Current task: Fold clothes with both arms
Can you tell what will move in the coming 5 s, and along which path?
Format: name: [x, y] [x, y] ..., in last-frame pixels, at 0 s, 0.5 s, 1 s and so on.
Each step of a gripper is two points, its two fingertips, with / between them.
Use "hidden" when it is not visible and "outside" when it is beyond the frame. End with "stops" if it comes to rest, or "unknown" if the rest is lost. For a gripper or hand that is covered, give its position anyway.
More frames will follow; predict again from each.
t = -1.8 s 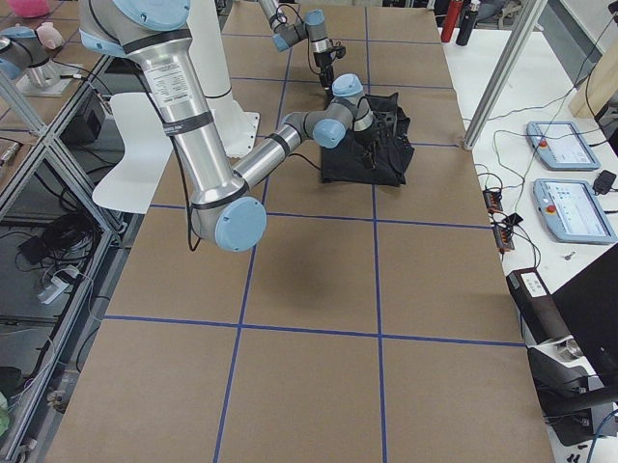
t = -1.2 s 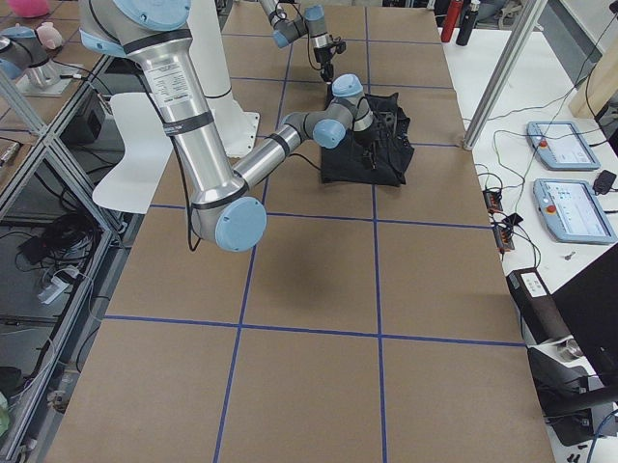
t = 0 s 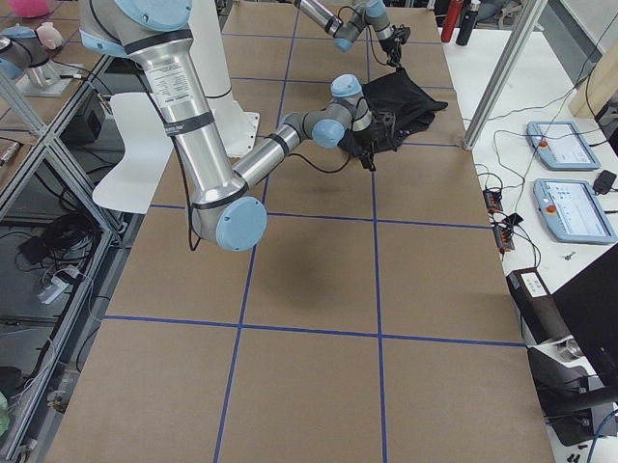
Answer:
black garment: [388, 113] [389, 112] [390, 112] [390, 112] [390, 112] [390, 112] [390, 112] [389, 112] [381, 116] [372, 121] [365, 125]
robot's left gripper: [399, 72]/[399, 72] [413, 59]/[410, 63] [411, 44]/[402, 55] [408, 43]/[400, 53] stops
robot's right gripper: [377, 150]/[373, 170] [373, 149]/[370, 168] [382, 134]/[379, 152] [391, 125]/[388, 143] [391, 129]/[388, 145] [394, 133]/[391, 146] [394, 138]/[392, 147] [394, 137]/[394, 138] [381, 136]/[381, 136] [356, 147]/[356, 147] [333, 141]/[333, 141]

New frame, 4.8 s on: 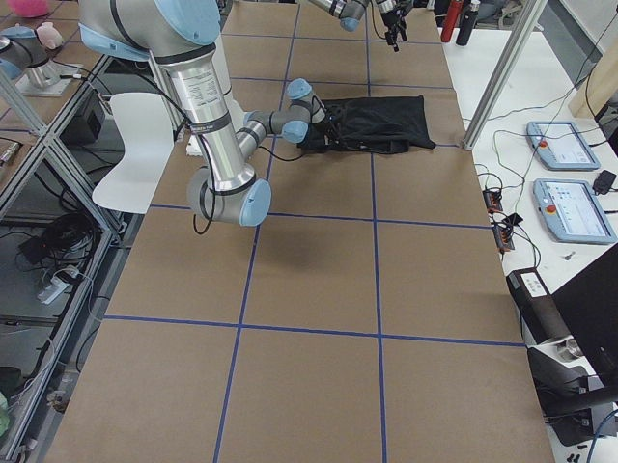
black garment: [367, 124] [361, 127] [355, 129] stops
robot's right gripper: [339, 143]/[339, 144] [330, 145]/[330, 145] [330, 152]/[330, 152] [335, 143]/[334, 151] [328, 121]/[325, 134] [316, 134]/[315, 143] [312, 136]/[314, 142] [309, 129]/[312, 136] [308, 129]/[312, 137] [306, 131]/[309, 137] [299, 133]/[301, 138]

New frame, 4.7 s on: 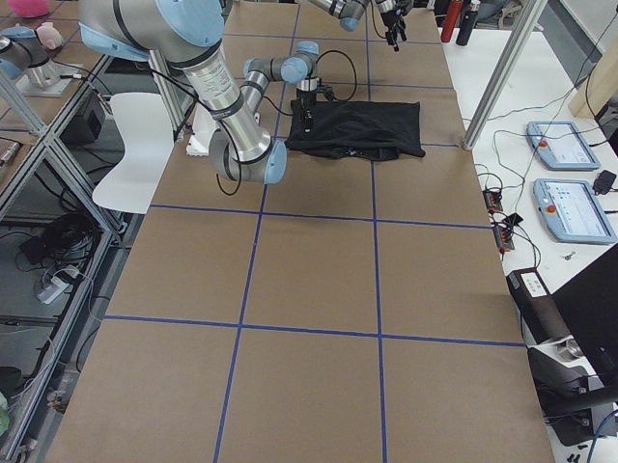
robot's right gripper: [303, 132]/[306, 137] [297, 134]/[300, 139] [295, 140]/[298, 144] [294, 144]/[294, 144] [296, 144]/[296, 144] [289, 157]/[289, 157] [287, 152]/[288, 155] [318, 134]/[319, 144] [356, 128]/[358, 139] [367, 135]/[370, 145] [363, 142]/[366, 150]

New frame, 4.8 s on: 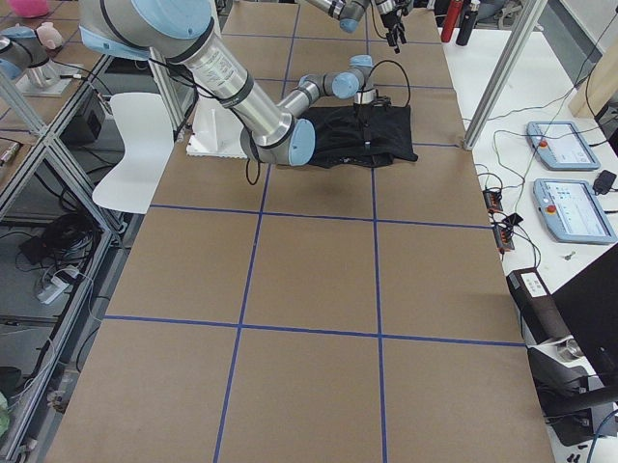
robot's left gripper: [404, 46]/[398, 55] [404, 46]/[397, 55] [403, 46]/[397, 55] [403, 46]/[397, 55] [404, 45]/[398, 54] [403, 47]/[397, 55] [391, 62]/[388, 68] [361, 83]/[360, 84] [320, 96]/[320, 96] [294, 101]/[296, 104] [286, 103]/[288, 108]
robot's right gripper: [364, 140]/[367, 149] [363, 140]/[366, 147] [364, 139]/[364, 139] [364, 140]/[364, 140] [364, 154]/[364, 154] [364, 160]/[364, 161] [364, 141]/[367, 152] [350, 130]/[349, 146] [333, 132]/[329, 152] [325, 140]/[321, 161] [324, 140]/[320, 161]

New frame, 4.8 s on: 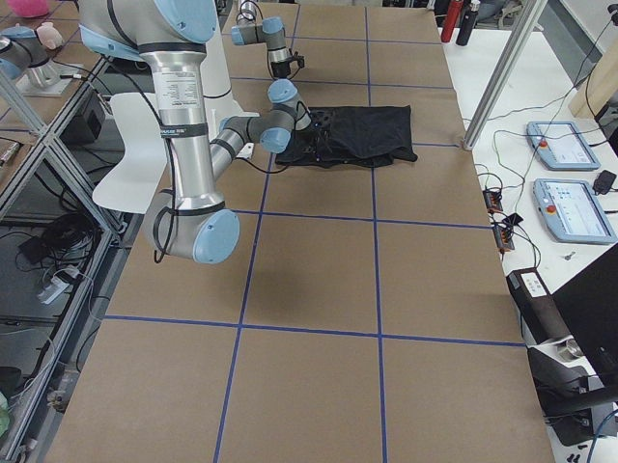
robot's right gripper: [324, 141]/[320, 161] [324, 140]/[320, 161] [324, 140]/[320, 161] [324, 140]/[320, 160] [324, 140]/[320, 161] [320, 139]/[317, 160] [311, 137]/[306, 157] [310, 140]/[304, 158] [310, 144]/[304, 158] [308, 146]/[303, 159] [308, 150]/[303, 162]

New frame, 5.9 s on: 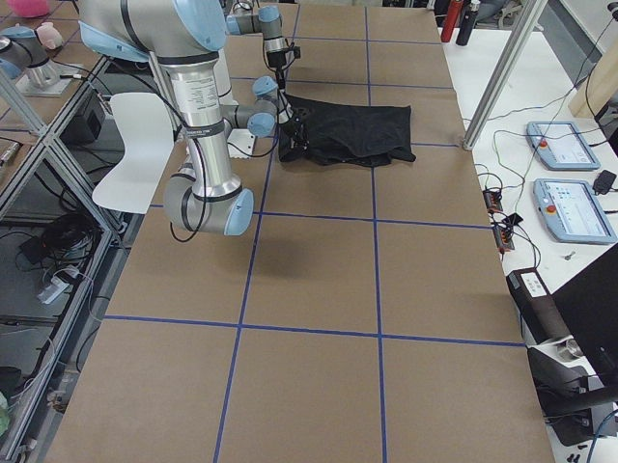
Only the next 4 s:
black garment: [344, 133] [340, 133] [336, 133] [332, 134] [341, 137] [350, 139] [356, 141] [360, 141] [363, 142]
robot's left gripper: [284, 99]/[284, 99] [281, 88]/[281, 88] [281, 81]/[281, 81] [308, 83]/[308, 83] [344, 88]/[344, 88] [367, 93]/[367, 93] [375, 104]/[376, 104] [382, 108]/[382, 109] [387, 110]/[387, 110]
robot's right gripper: [309, 150]/[309, 151] [297, 142]/[297, 143] [289, 129]/[289, 129] [304, 130]/[304, 131] [325, 134]/[325, 135] [342, 142]/[342, 142] [356, 142]/[355, 143] [366, 151]/[365, 152] [368, 154]/[368, 154]

